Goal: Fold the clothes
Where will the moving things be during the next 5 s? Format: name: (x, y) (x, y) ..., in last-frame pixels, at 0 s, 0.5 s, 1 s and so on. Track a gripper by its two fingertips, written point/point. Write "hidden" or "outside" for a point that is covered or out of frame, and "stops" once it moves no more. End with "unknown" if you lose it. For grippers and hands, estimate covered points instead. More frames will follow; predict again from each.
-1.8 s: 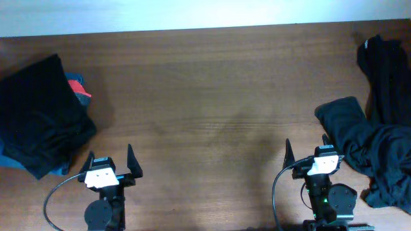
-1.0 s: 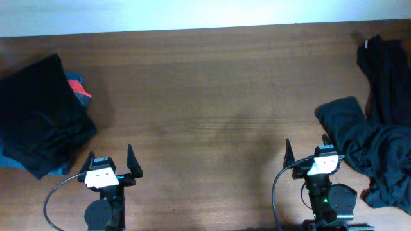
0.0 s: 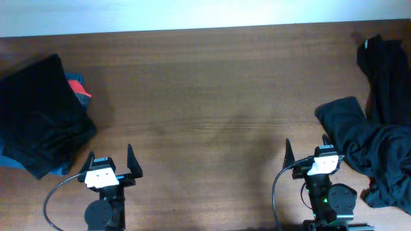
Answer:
dark green t-shirt: (372, 149) (372, 149) (372, 149) (372, 149) (372, 149) (372, 149) (372, 148) (372, 146) (371, 140) (370, 133) (325, 126)
robot's left gripper: (94, 153)/(129, 146) (97, 151)/(132, 146) (95, 147)/(132, 144) (90, 123)/(129, 120) (100, 111)/(137, 109) stops
robot's right gripper: (290, 140)/(324, 136) (290, 140)/(324, 136) (293, 137)/(327, 136) (298, 118)/(332, 119) (306, 102)/(343, 105) (373, 141)/(402, 165) (372, 144)/(390, 161) (373, 136)/(391, 153) (368, 149)/(376, 156) (379, 117)/(383, 121) (231, 69)/(237, 66)

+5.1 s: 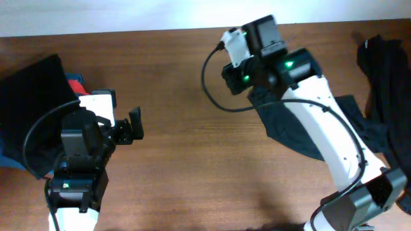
dark green t-shirt: (313, 125) (313, 123) (313, 123) (313, 123) (301, 120) (268, 112) (243, 106) (243, 106) (243, 106) (222, 93) (199, 77)
robot's left gripper: (101, 111)/(138, 109) (105, 112)/(141, 110) (110, 111)/(144, 109) (110, 110)/(144, 109) (110, 110)/(144, 109) (110, 110)/(144, 109) (144, 89)/(173, 92) (168, 91)/(191, 93) (188, 95)/(188, 95) (176, 43)/(176, 43) (164, 10)/(164, 10)
robot's right gripper: (225, 74)/(230, 70) (266, 83)/(283, 78) (252, 100)/(268, 94) (253, 102)/(261, 99) (248, 99)/(248, 99) (198, 91)/(206, 85) (264, 88)/(295, 79) (273, 95)/(304, 88) (273, 95)/(304, 88) (272, 95)/(303, 88) (265, 93)/(295, 87)

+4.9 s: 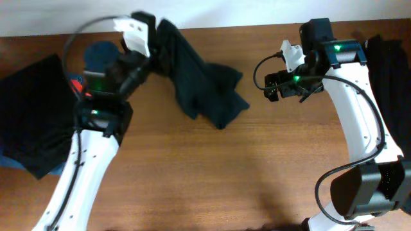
dark green t-shirt: (202, 80) (189, 68) (177, 56) (145, 56) (153, 50) (144, 54) (145, 53) (146, 53) (153, 55) (196, 72) (202, 93)
robot's left gripper: (170, 29)/(171, 30) outside outside outside outside outside outside outside outside (103, 11)/(104, 12) (107, 50)/(108, 51)
robot's right gripper: (266, 94)/(296, 88) (251, 97)/(277, 87) (225, 101)/(244, 89) (195, 115)/(208, 99) (171, 124)/(182, 105) (176, 123)/(189, 105) (166, 122)/(178, 103) (163, 114)/(175, 98) (175, 104)/(175, 104) (290, 58)/(291, 58) (307, 67)/(307, 67)

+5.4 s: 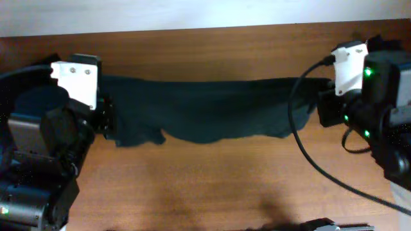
dark green t-shirt: (207, 109) (215, 117) (211, 108) (211, 108) (211, 108) (211, 108) (211, 108) (211, 109) (213, 112) (216, 116) (217, 113)
robot's left gripper: (96, 82)/(97, 82) (126, 71)/(127, 72) (114, 64)/(148, 66) (121, 110)/(153, 114) (131, 137)/(159, 140) (137, 145)/(163, 148) (150, 150)/(150, 150) (149, 157)/(149, 157) (151, 175)/(151, 175) (149, 178)/(149, 178) (147, 165)/(147, 165)
robot's right gripper: (327, 82)/(327, 82) (299, 68)/(299, 68) (273, 76)/(305, 67) (268, 108)/(299, 102) (260, 152)/(288, 150) (258, 166)/(284, 165) (268, 166)/(273, 166) (290, 154)/(290, 154) (301, 157)/(301, 158) (307, 165)/(308, 165) (305, 165)/(305, 165)

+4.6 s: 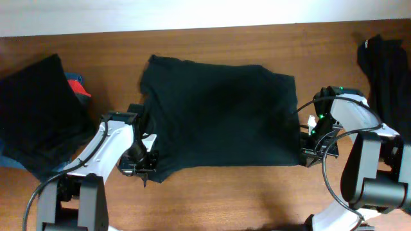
dark green t-shirt: (216, 116) (217, 112) (218, 105) (218, 102) (216, 102) (215, 102) (217, 100) (217, 100) (217, 100) (217, 100) (214, 100)
robot's left gripper: (148, 178)/(148, 178) (147, 159)/(147, 159) (148, 132)/(148, 132) (147, 128)/(147, 128) (144, 126)/(144, 126) (147, 130)/(147, 130) (146, 109)/(146, 109) (151, 103)/(151, 103) (137, 119)/(166, 120) (146, 127)/(156, 127) (134, 124)/(134, 124)
robot's right gripper: (307, 166)/(307, 166) (304, 163)/(304, 163) (300, 150)/(300, 150) (304, 135)/(304, 135) (307, 136)/(307, 136) (311, 135)/(311, 135) (308, 127)/(309, 128) (304, 127)/(304, 127) (296, 121)/(312, 124) (296, 124)/(311, 127) (296, 125)/(311, 128)

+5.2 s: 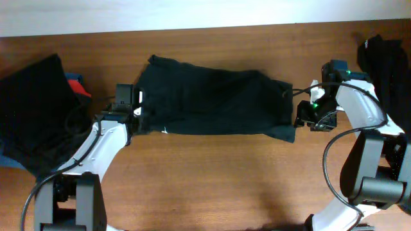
robot's left gripper: (130, 125)/(142, 125) (131, 130)/(147, 130) stops
robot's right gripper: (296, 126)/(311, 129) (280, 131)/(293, 130) (274, 135)/(288, 129) (268, 135)/(282, 127) (278, 130)/(279, 130) (275, 106)/(281, 103) (274, 125)/(281, 123) (263, 127)/(271, 125) (263, 132)/(271, 130) (259, 106)/(270, 104) (265, 116)/(275, 114)

